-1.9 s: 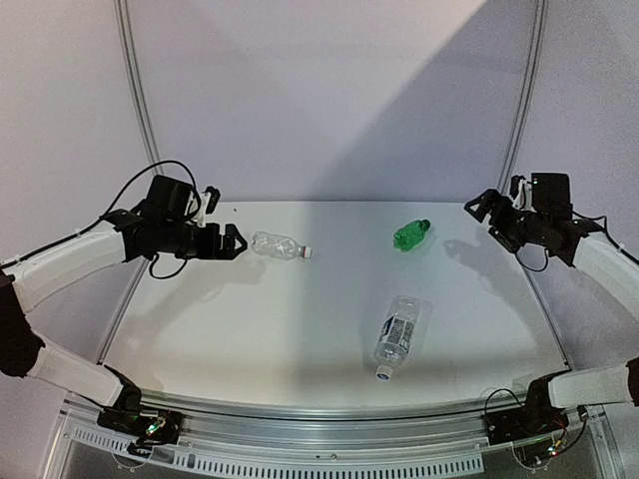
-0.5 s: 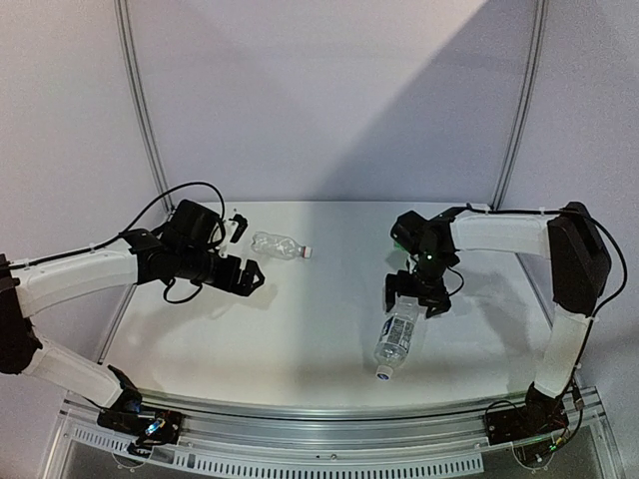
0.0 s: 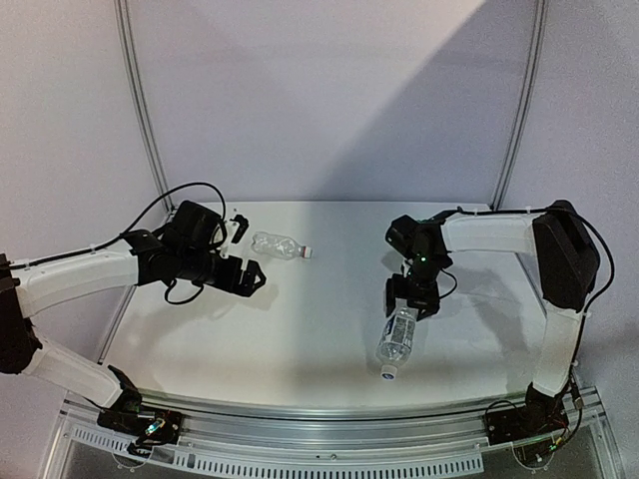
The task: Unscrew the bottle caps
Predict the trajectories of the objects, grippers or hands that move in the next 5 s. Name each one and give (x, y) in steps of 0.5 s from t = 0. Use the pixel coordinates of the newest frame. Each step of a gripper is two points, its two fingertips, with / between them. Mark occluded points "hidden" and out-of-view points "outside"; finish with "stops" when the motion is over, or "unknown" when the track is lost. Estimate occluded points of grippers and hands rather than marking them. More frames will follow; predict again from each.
clear bottle with blue label and white cap: (398, 336) (393, 295) (388, 254) (384, 225) (384, 214) (383, 207) (383, 207) (382, 206) (376, 194) (347, 201) (343, 240)
robot's left gripper: (232, 272)/(265, 282) (238, 254)/(272, 264) (261, 223)/(293, 229) (311, 194)/(337, 200) (333, 206)/(349, 211) (334, 209)/(352, 213) (339, 207)/(351, 209) (345, 211)/(349, 211) (339, 199)/(346, 200) (304, 192)/(311, 189) (306, 225)/(313, 220)
robot's right gripper: (389, 314)/(416, 318) (384, 278)/(406, 284) (394, 219)/(408, 239) (400, 206)/(409, 229) (403, 197)/(408, 222) (401, 193)/(405, 219) (398, 196)/(403, 221) (399, 194)/(403, 220) (390, 169)/(405, 211) (390, 198)/(421, 199) (370, 245)/(389, 211)

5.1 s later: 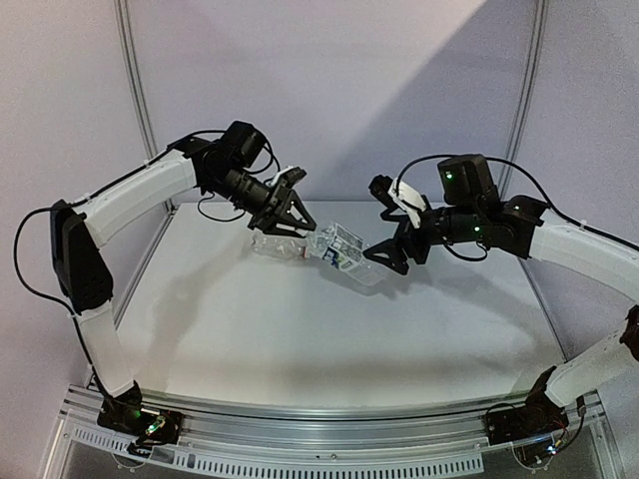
clear bottle with blue label and white cap: (344, 252) (349, 240) (351, 241) (351, 243) (349, 237) (348, 221) (362, 183) (369, 153) (367, 153) (343, 166) (317, 181)
robot's left gripper: (305, 233)/(312, 227) (307, 225)/(311, 217) (308, 225)/(312, 216) (308, 224)/(312, 216) (298, 219)/(308, 198) (262, 190)/(271, 175) (231, 173)/(248, 163) (218, 163)/(236, 158) (223, 145)/(230, 141) (250, 142)/(246, 133) (258, 139)/(251, 132)
robot's right gripper: (365, 254)/(382, 217) (356, 272)/(366, 228) (353, 267)/(361, 230) (354, 261)/(360, 235) (350, 257)/(357, 231) (346, 243)/(359, 221) (353, 192)/(373, 181) (363, 156)/(382, 156) (358, 160)/(374, 161) (333, 168)/(344, 167) (304, 191)/(314, 186)

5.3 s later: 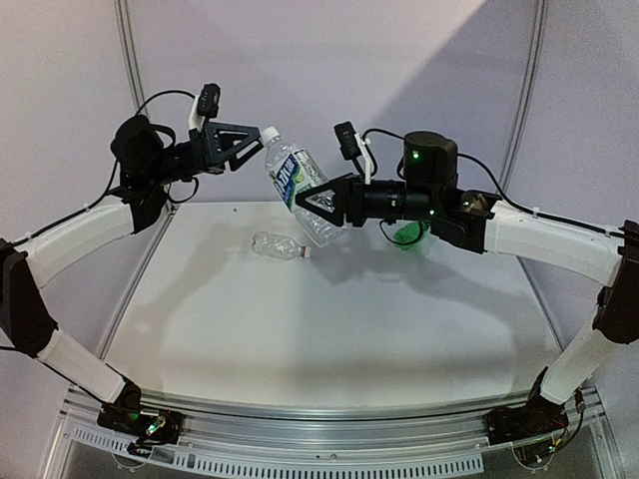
clear bottle with blue label and white cap: (303, 189) (302, 193) (302, 194) (309, 186) (311, 190) (312, 203) (301, 204) (287, 200) stops
robot's left gripper: (265, 140)/(258, 133) (271, 140)/(265, 135) (274, 139)/(272, 137) (284, 124)/(286, 119) (285, 147)/(292, 139) (249, 137)/(263, 116) (245, 145)/(241, 131) (247, 140)/(239, 132) (251, 144)/(245, 138) (254, 145)/(249, 140) (258, 145)/(255, 142)
robot's right gripper: (298, 200)/(308, 195) (297, 205)/(307, 199) (297, 207)/(308, 201) (299, 190)/(319, 179) (302, 204)/(324, 191) (306, 223)/(328, 211) (290, 219)/(307, 207) (281, 218)/(295, 205) stops

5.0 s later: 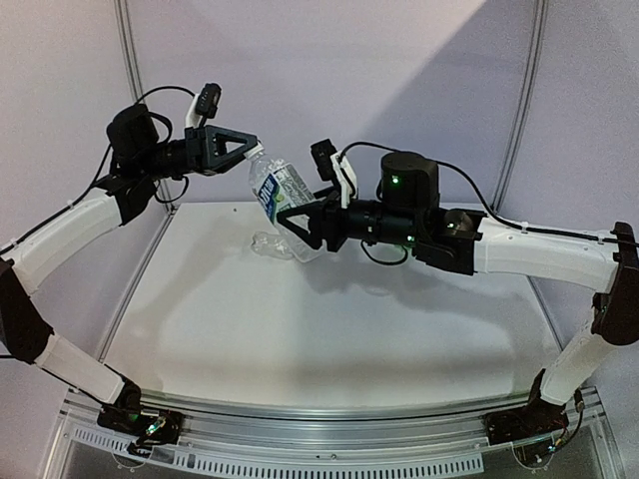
clear bottle with blue label and white cap: (287, 203) (294, 191) (295, 208) (304, 216) (312, 211) (302, 215) (296, 220) (296, 217) (292, 215) (306, 223) (319, 225)
robot's left gripper: (259, 145)/(256, 142) (268, 148)/(273, 139) (266, 169)/(275, 156) (250, 173)/(269, 145) (250, 162)/(256, 141) (259, 157)/(253, 147) (262, 157)/(258, 152) (267, 160)/(266, 156) (264, 179)/(270, 171) (259, 194)/(279, 167) (251, 162)/(259, 143)
robot's right gripper: (279, 218)/(294, 206) (291, 207)/(312, 189) (294, 221)/(314, 202) (301, 234)/(321, 215) (312, 226)/(328, 212) (292, 233)/(304, 221) (290, 236)/(302, 223) (293, 234)/(307, 222) (292, 236)/(313, 219) (303, 249)/(324, 232) (315, 243)/(335, 228)

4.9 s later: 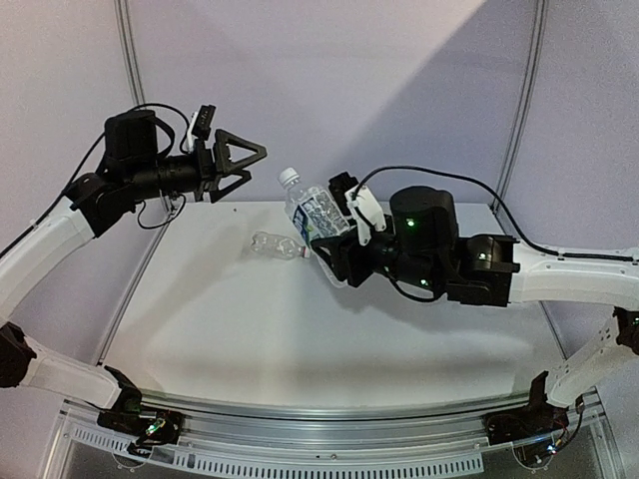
clear bottle with blue label and white cap: (319, 228) (315, 220) (307, 223) (302, 224) (296, 216) (293, 212) (295, 216) (296, 219) (296, 220) (292, 215) (289, 211)
robot's left gripper: (249, 174)/(264, 151) (259, 150)/(253, 140) (267, 152)/(260, 146) (274, 156)/(272, 154) (280, 142)/(283, 135) (272, 173)/(279, 164) (260, 185)/(282, 157) (238, 171)/(255, 147) (248, 134)/(237, 124) (264, 144)/(254, 138) (265, 145)/(260, 143)
robot's right gripper: (314, 243)/(335, 228) (306, 237)/(322, 223) (300, 240)/(314, 226) (294, 242)/(309, 228) (291, 213)/(314, 200) (294, 233)/(317, 216) (293, 248)/(315, 230) (295, 241)/(317, 225) (284, 239)/(302, 224) (281, 237)/(298, 222) (280, 232)/(298, 218)

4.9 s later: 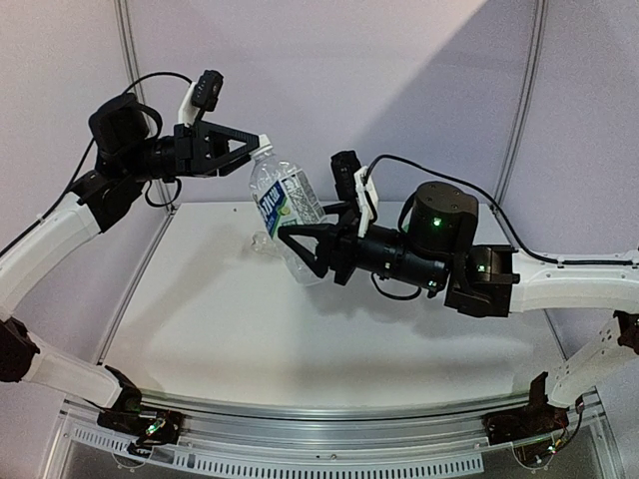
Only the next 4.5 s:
robot's left gripper: (265, 145)/(258, 142) (267, 141)/(266, 138) (260, 171)/(265, 163) (261, 188)/(278, 165) (242, 165)/(256, 139) (241, 147)/(240, 135) (250, 148)/(239, 142) (258, 148)/(250, 145) (262, 146)/(260, 143) (271, 157)/(277, 149)
robot's right gripper: (281, 231)/(298, 216) (278, 221)/(299, 208) (280, 229)/(303, 212) (276, 238)/(298, 219) (286, 233)/(309, 214) (296, 239)/(317, 221) (285, 229)/(303, 213) (276, 232)/(293, 217) (277, 228)/(295, 214) (291, 221)/(314, 204)

